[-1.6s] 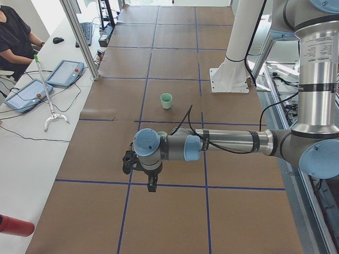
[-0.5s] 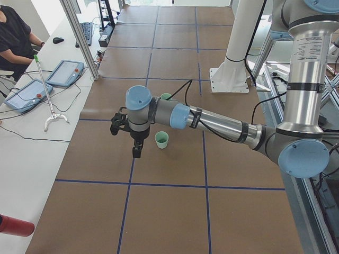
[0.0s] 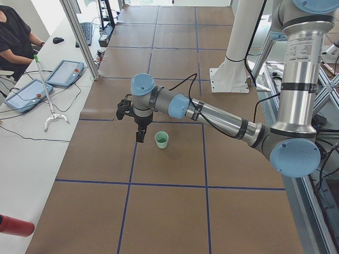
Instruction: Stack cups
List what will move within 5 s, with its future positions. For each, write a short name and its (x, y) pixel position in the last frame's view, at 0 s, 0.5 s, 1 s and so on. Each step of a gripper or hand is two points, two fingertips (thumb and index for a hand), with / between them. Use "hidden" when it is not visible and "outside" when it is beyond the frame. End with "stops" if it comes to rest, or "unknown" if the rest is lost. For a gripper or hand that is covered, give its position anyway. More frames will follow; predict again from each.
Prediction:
light green cup: (162, 140) (162, 140) (162, 140) (162, 140) (162, 140) (162, 138) (163, 134) (160, 119) (154, 97) (155, 89) (159, 87)
robot's left gripper: (141, 141)/(146, 126) (148, 146)/(153, 131) (159, 151)/(161, 136) (159, 151)/(161, 137) (161, 149)/(163, 135) (161, 148)/(162, 141) (162, 141)/(162, 140) (157, 131)/(157, 130) (150, 101)/(150, 101) (159, 87)/(159, 87) (160, 89)/(160, 88)

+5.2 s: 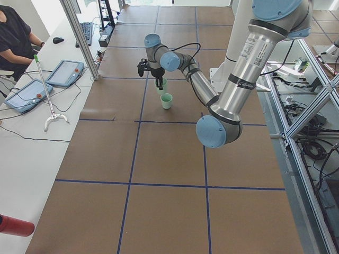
light green cup: (161, 86) (163, 89) (165, 92) (166, 94) (166, 97) stops
human hand on the left: (36, 60)/(39, 63) (36, 60)/(39, 63) (36, 60)/(39, 63) (30, 55)/(32, 58) (21, 45)/(19, 48) (10, 45)/(8, 49) (1, 53)/(1, 59) stops
robot's left gripper: (161, 90)/(161, 90) (163, 94)/(163, 93) (165, 95)/(165, 95) (166, 96)/(166, 96) (165, 98)/(165, 97) (164, 99)/(165, 89) (153, 93)/(155, 82) (133, 119)/(139, 106) (125, 163)/(133, 146) (131, 180)/(137, 161) (135, 190)/(141, 170)

